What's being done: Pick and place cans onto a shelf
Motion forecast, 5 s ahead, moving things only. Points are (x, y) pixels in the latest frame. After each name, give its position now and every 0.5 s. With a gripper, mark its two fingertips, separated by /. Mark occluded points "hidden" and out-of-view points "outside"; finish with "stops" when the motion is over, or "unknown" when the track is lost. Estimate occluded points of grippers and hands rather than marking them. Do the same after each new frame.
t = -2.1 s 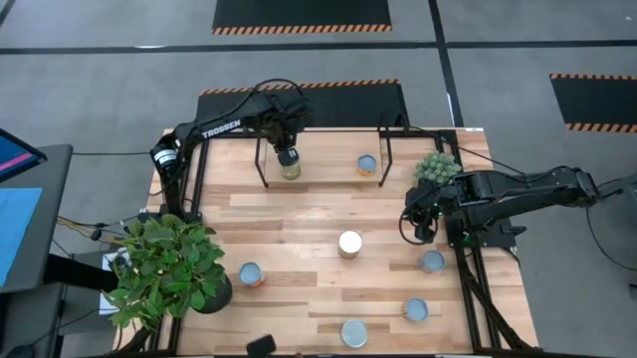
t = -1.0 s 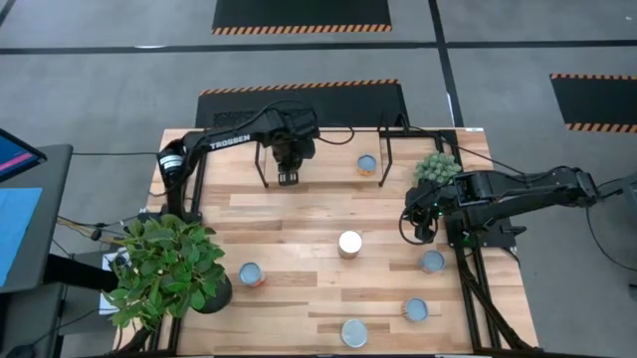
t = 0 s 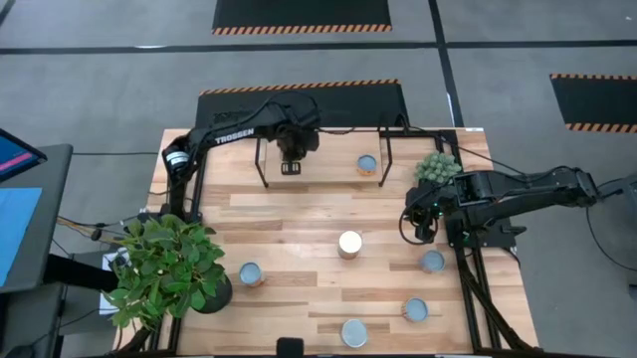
robot's left gripper: (297, 151)/(296, 155) (295, 144)/(295, 148) (294, 143)/(294, 147) (313, 181)/(312, 186) (298, 177)/(296, 181) (293, 177)/(292, 180) (272, 179)/(272, 179) (285, 169)/(285, 169) (292, 180)/(292, 181) stops
robot's right gripper: (403, 220)/(404, 214) (403, 220)/(404, 214) (403, 220)/(404, 214) (403, 220)/(404, 214) (376, 218)/(376, 212) (365, 224)/(365, 217) (358, 222)/(357, 216) (351, 218)/(351, 212) (346, 231)/(344, 225) (347, 240)/(344, 230) (347, 239)/(344, 229)

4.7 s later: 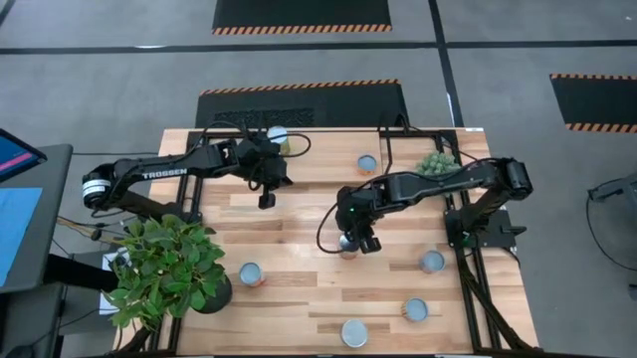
tall orange-labelled can: (348, 246) (344, 247) (343, 248) (341, 235) (329, 212) (324, 169) (319, 149) (312, 150) stops
robot's left gripper: (292, 184)/(292, 184) (295, 182)/(295, 183) (295, 185)/(295, 186) (294, 188)/(294, 188) (290, 189)/(290, 190) (288, 191)/(288, 192) (288, 192)/(288, 192) (288, 198)/(288, 198) stops
robot's right gripper: (347, 238)/(344, 227) (349, 239)/(346, 230) (346, 234)/(345, 229) (342, 221)/(342, 221) (328, 197)/(328, 197) (329, 152)/(329, 152) (320, 134)/(320, 134) (313, 135)/(313, 135) stops

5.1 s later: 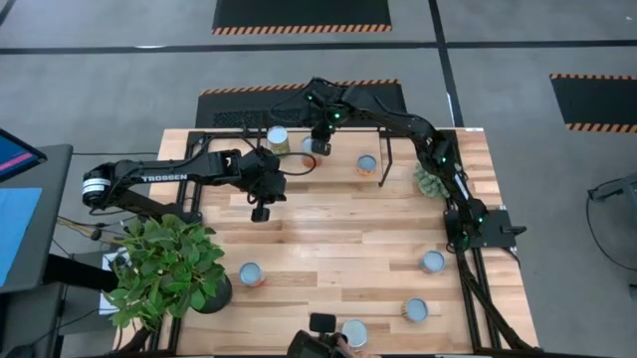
robot's right gripper: (311, 139)/(311, 134) (329, 139)/(330, 135) (327, 155)/(327, 151) (323, 154)/(323, 150) (322, 155)/(322, 151) (319, 153)/(319, 149) (323, 154)/(323, 150) (319, 151)/(319, 147) (321, 152)/(321, 148) (313, 146)/(314, 142) (315, 160)/(315, 156)

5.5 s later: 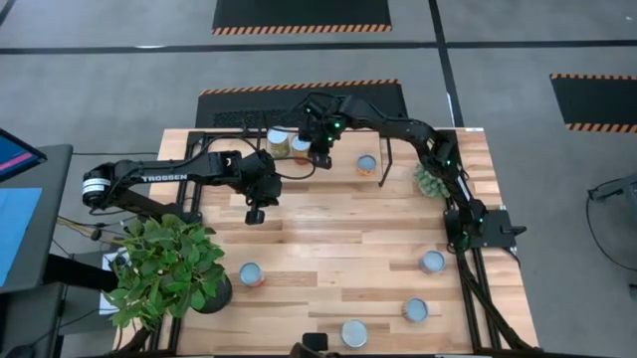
red-labelled can: (252, 274) (252, 274) (252, 274) (252, 274) (252, 274) (252, 274) (252, 274) (252, 274) (252, 274) (266, 258) (288, 228)
robot's left gripper: (278, 204)/(278, 205) (278, 204)/(278, 204) (278, 204)/(278, 204) (278, 204)/(278, 205) (279, 203)/(279, 203) (259, 215)/(259, 215) (260, 232)/(259, 234) (257, 246)/(254, 254) (250, 258)/(246, 267) (263, 253)/(262, 254) (297, 205)/(297, 205)
robot's right gripper: (307, 158)/(307, 153) (308, 152)/(309, 148) (309, 148)/(310, 143) (315, 147)/(315, 143) (360, 154)/(361, 149) (402, 185)/(403, 180) (399, 221)/(401, 217) (389, 239)/(390, 234) (389, 240)/(390, 235) (389, 238)/(390, 233) (387, 232)/(388, 227)

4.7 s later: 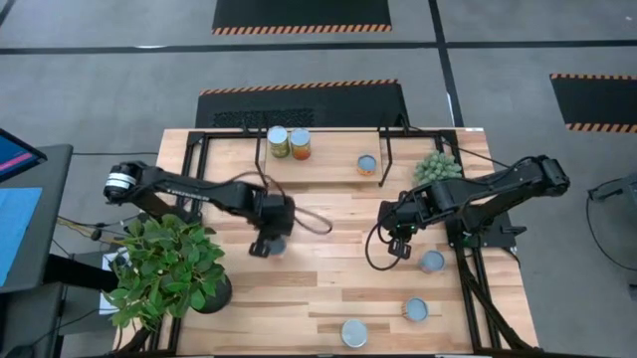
red-labelled can: (276, 247) (296, 216) (316, 186) (328, 167) (326, 165) stops
robot's left gripper: (279, 237)/(279, 237) (312, 183)/(312, 183) (336, 161)/(336, 161) (329, 153)/(329, 153) (327, 148)/(327, 150) (327, 142)/(326, 147) (321, 161)/(320, 167) (290, 198)/(288, 202) (301, 210)/(299, 215) (337, 235)/(333, 240) (342, 252)/(336, 255)
robot's right gripper: (388, 236)/(389, 231) (386, 228)/(387, 223) (386, 227)/(387, 221) (386, 227)/(387, 221) (386, 227)/(387, 222) (386, 227)/(387, 222) (395, 242)/(395, 236) (434, 256)/(436, 251) (431, 254)/(433, 250) (426, 255)/(428, 250) (426, 255)/(428, 250)

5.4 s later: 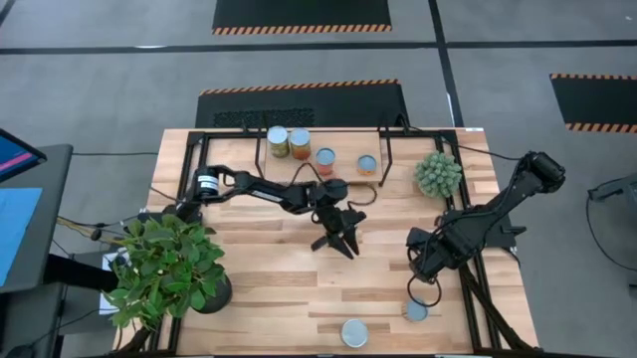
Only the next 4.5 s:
short yellow-labelled can: (415, 309) (415, 309) (415, 309) (415, 309) (415, 309) (415, 309) (415, 309) (409, 305) (378, 282) (378, 282)
robot's left gripper: (357, 256)/(353, 260) (353, 264)/(349, 268) (355, 265)/(351, 269) (342, 257)/(338, 262) (331, 254)/(329, 259) (332, 254)/(329, 259) (334, 251)/(332, 256) (337, 250)/(334, 255) (327, 255)/(325, 260) (326, 258)/(323, 263)
robot's right gripper: (425, 254)/(427, 249) (434, 249)/(436, 244) (438, 266)/(439, 261) (437, 267)/(439, 262) (406, 237)/(408, 233) (408, 264)/(410, 260) (441, 319)/(444, 314) (419, 328)/(422, 323) (396, 304)/(398, 299) (380, 306)/(381, 301)

